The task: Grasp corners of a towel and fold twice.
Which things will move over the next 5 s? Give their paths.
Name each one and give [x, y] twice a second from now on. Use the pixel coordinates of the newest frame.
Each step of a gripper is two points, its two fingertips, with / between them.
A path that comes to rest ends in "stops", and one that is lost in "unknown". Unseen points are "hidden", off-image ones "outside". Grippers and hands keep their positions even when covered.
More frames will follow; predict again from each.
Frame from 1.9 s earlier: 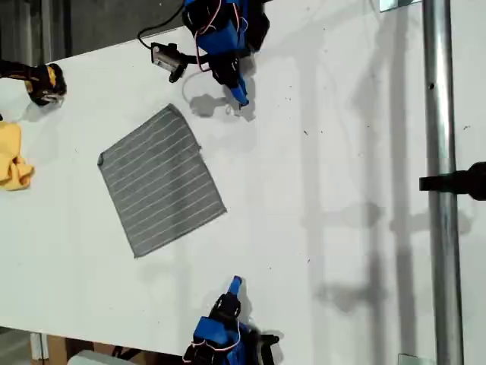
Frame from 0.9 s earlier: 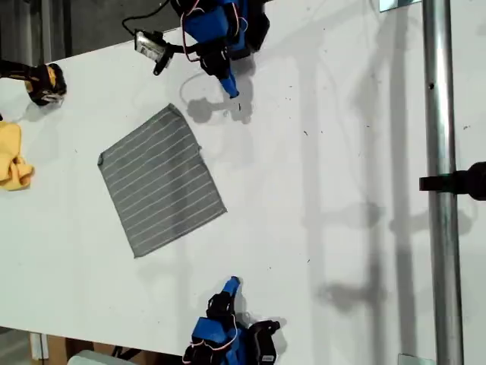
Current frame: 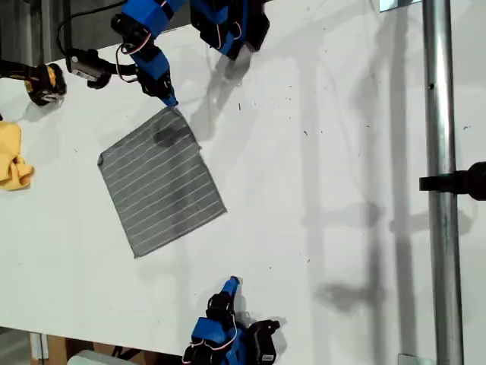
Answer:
robot's left gripper: [236, 276]/[236, 276] [236, 276]/[236, 276] [236, 276]/[236, 276] [236, 276]/[236, 276] [236, 276]/[236, 276] [236, 276]/[236, 276] [236, 276]/[236, 276] [236, 276]/[236, 276] [236, 276]/[236, 276] [229, 276]/[229, 277] [211, 257]/[211, 258]
robot's right gripper: [170, 97]/[170, 97] [148, 101]/[148, 101] [149, 97]/[148, 118] [147, 94]/[145, 124] [161, 98]/[160, 125] [173, 97]/[173, 122] [168, 101]/[167, 126] [171, 104]/[171, 122] [169, 106]/[169, 107] [170, 110]/[170, 110] [172, 113]/[172, 113]

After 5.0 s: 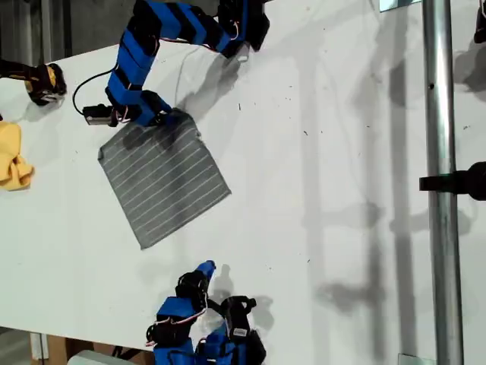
robot's left gripper: [211, 257]/[211, 258] [198, 228]/[198, 229] [198, 207]/[197, 208] [199, 208]/[190, 225] [209, 207]/[199, 225] [207, 197]/[200, 213] [213, 191]/[209, 205] [217, 197]/[215, 209] [219, 207]/[219, 208] [221, 205]/[217, 219] [222, 201]/[215, 220]

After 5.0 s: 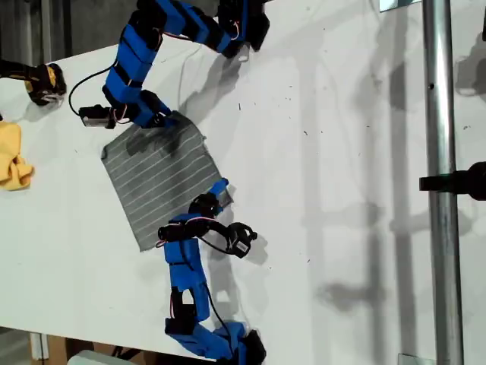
gray striped towel: [163, 179] [160, 180] [158, 182] [161, 185] [166, 188] [172, 188] [175, 189] [175, 189] [174, 189] [175, 191] [183, 193]
robot's left gripper: [222, 201]/[215, 220] [222, 205]/[218, 219] [218, 207]/[218, 208] [223, 210]/[222, 211] [229, 215]/[229, 216] [230, 215]/[228, 221] [218, 217]/[212, 236] [226, 213]/[220, 232] [233, 211]/[229, 223] [234, 214]/[233, 216] [238, 223]/[237, 224]
robot's right gripper: [170, 114]/[170, 115] [170, 115]/[170, 116] [171, 116]/[171, 116] [171, 117]/[171, 117] [177, 123]/[177, 124] [177, 126]/[177, 126] [177, 124]/[177, 125] [175, 123]/[176, 124] [175, 123]/[175, 123] [175, 128]/[175, 128] [182, 132]/[182, 133]

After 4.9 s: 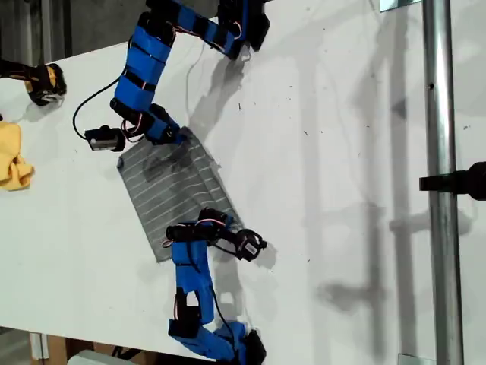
gray striped towel: [178, 193] [196, 192] [215, 191] [201, 192] [191, 192] [182, 191] [176, 190] [181, 191] [183, 190] stops
robot's left gripper: [235, 220]/[235, 221] [250, 231]/[249, 232] [266, 240]/[265, 241] [239, 244]/[238, 245] [206, 246]/[205, 247] [183, 250]/[182, 251] [181, 250]/[181, 251] [198, 245]/[198, 246] [204, 253]/[201, 260] [189, 268]/[187, 286] [195, 291]/[197, 304]
robot's right gripper: [178, 131]/[178, 131] [202, 130]/[202, 131] [225, 118]/[225, 119] [200, 122]/[200, 122] [164, 128]/[164, 128] [145, 136]/[145, 136] [148, 132]/[148, 133] [171, 124]/[171, 124] [178, 118]/[179, 126] [153, 96]/[155, 124] [151, 65]/[141, 94]

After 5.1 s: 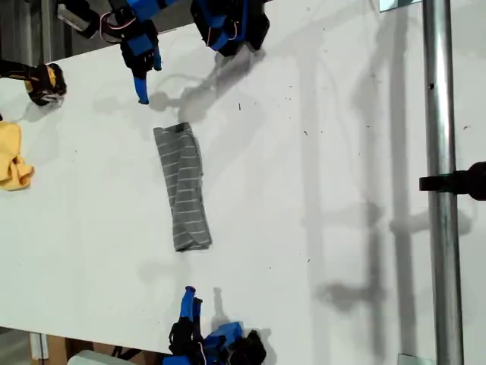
gray striped towel: [184, 187] [184, 187] [184, 187] [185, 188] [189, 171] [195, 138] [197, 134] [195, 150] [194, 160] [194, 163] [194, 163]
robot's left gripper: [197, 290]/[200, 299] [217, 271]/[218, 276] [218, 271]/[220, 276] [219, 272]/[221, 278] [220, 273]/[221, 279] [218, 273]/[220, 279] [218, 273]/[219, 279] [218, 273]/[219, 279] [218, 273]/[219, 279] [218, 273]/[220, 279] [221, 272]/[221, 274]
robot's right gripper: [157, 65]/[145, 93] [174, 83]/[165, 111] [164, 102]/[161, 130] [171, 123]/[172, 146] [176, 135]/[176, 136] [177, 89]/[177, 90] [181, 92]/[181, 93] [168, 142]/[168, 142] [186, 166]/[186, 168] [173, 171]/[171, 190] [157, 122]/[156, 126]

